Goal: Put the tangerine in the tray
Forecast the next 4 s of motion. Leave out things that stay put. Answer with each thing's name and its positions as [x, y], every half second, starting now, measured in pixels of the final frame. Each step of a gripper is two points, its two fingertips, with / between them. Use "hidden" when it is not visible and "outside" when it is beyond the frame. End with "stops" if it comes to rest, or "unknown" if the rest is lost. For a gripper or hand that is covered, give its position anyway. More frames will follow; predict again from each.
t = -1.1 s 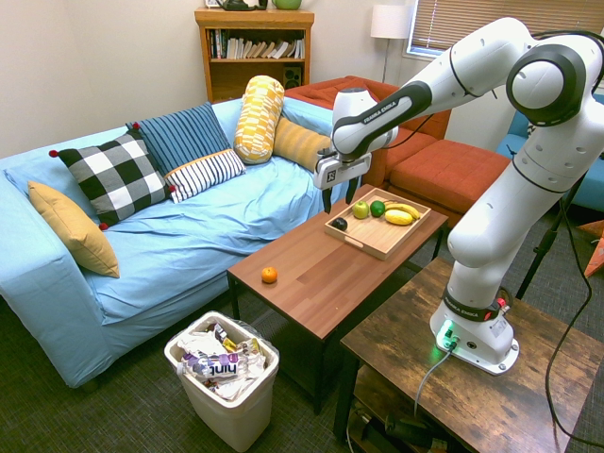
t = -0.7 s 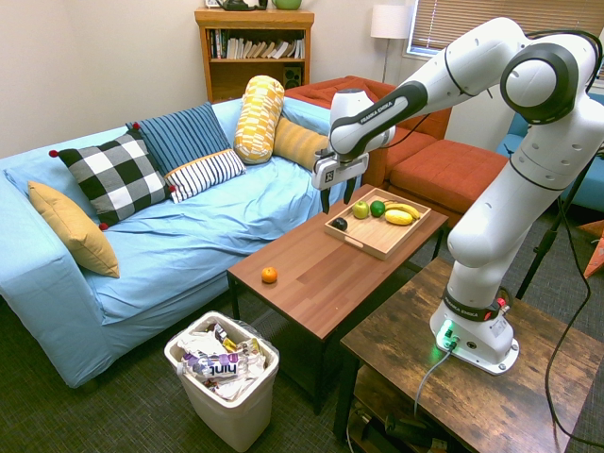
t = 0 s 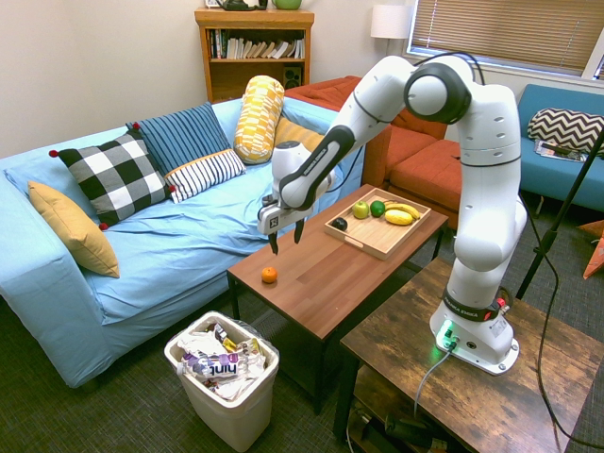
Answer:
orange tangerine: [269, 275] [269, 275] [269, 275] [269, 275] [272, 260] [276, 242] [333, 211] [369, 218] [378, 227]
robot gripper: [277, 254]/[296, 243] [256, 271]/[276, 260] [256, 278]/[276, 266] [259, 281]/[279, 269] [264, 266]/[281, 257] [270, 247]/[283, 240] [327, 215]/[340, 210] [364, 221]/[376, 218] [372, 229]/[384, 226]

